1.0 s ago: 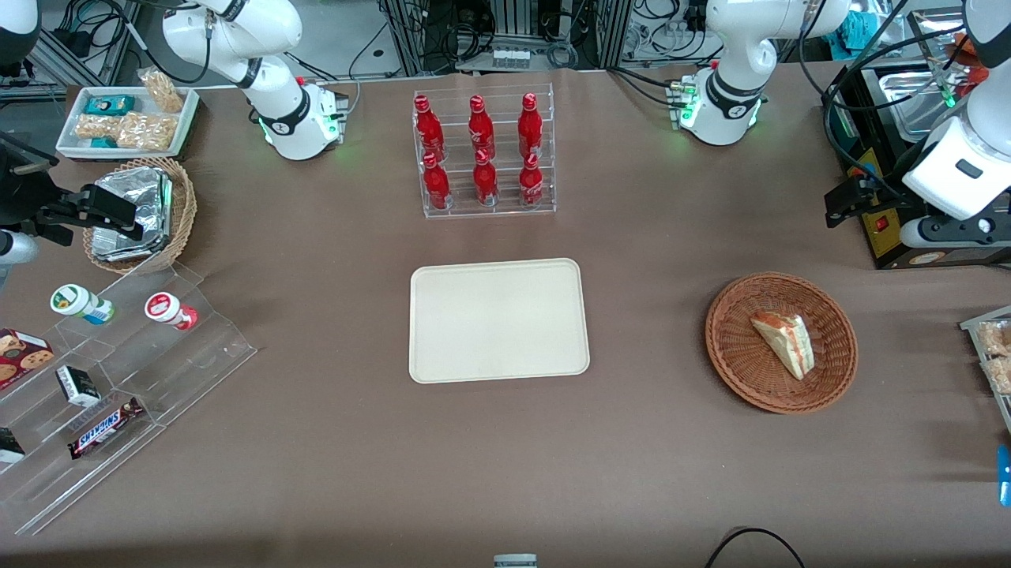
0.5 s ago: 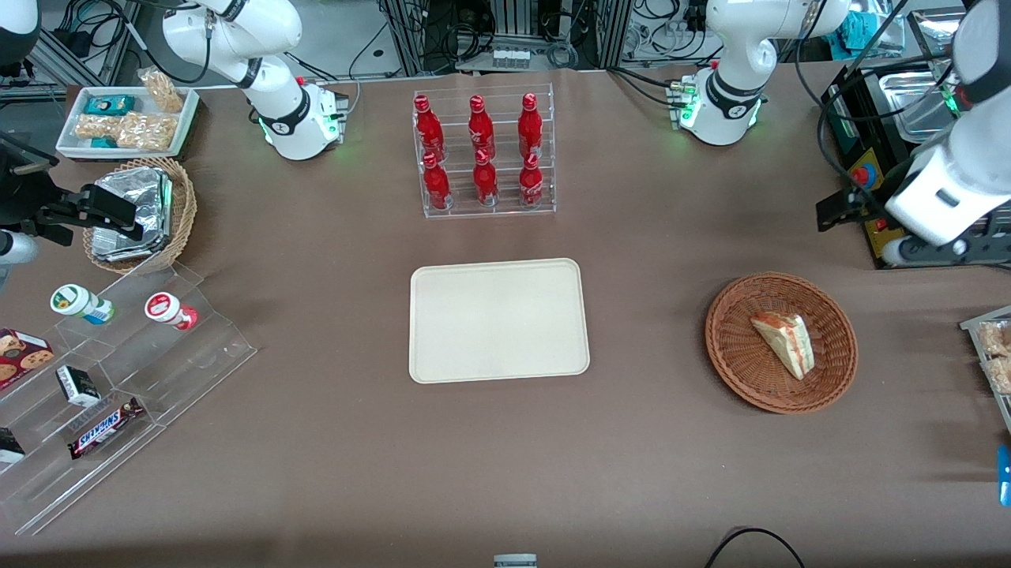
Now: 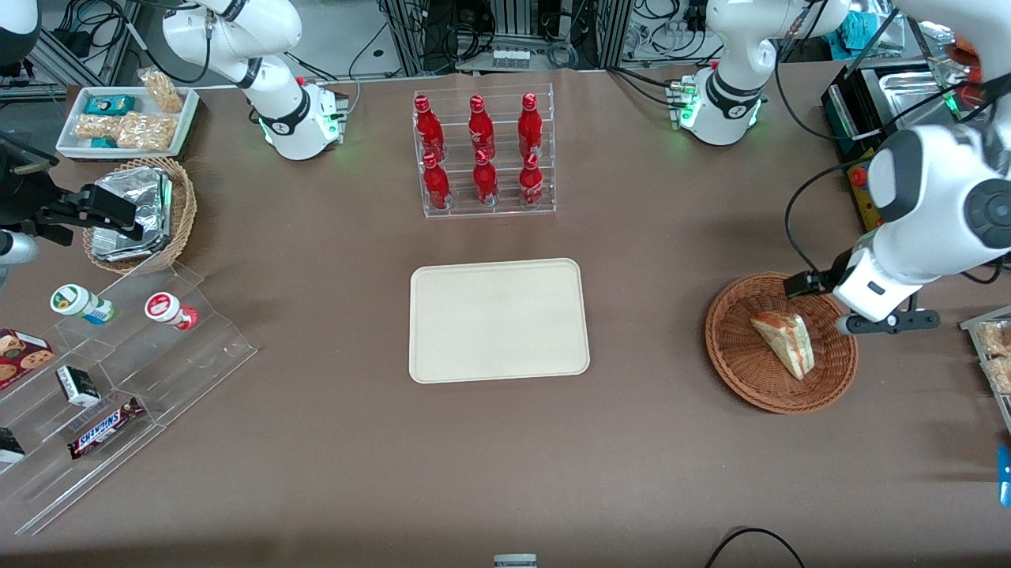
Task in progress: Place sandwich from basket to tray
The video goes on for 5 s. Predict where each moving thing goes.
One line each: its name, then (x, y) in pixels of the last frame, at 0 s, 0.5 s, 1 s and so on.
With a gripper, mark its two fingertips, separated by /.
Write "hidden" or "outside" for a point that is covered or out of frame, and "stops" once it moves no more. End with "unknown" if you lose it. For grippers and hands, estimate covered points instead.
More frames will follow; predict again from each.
triangular sandwich: (785, 342) (785, 342) (785, 342) (785, 342) (738, 332) (620, 330) (514, 315) (505, 322) stops
gripper: (790, 295)/(841, 290) (794, 320)/(835, 303) (788, 351)/(815, 322) (775, 336)/(794, 317) (753, 316)/(761, 312) (607, 298)/(614, 298) (508, 289)/(514, 289) (501, 300)/(507, 299) (489, 301)/(512, 298) (527, 285)/(572, 271) (655, 284)/(706, 277)

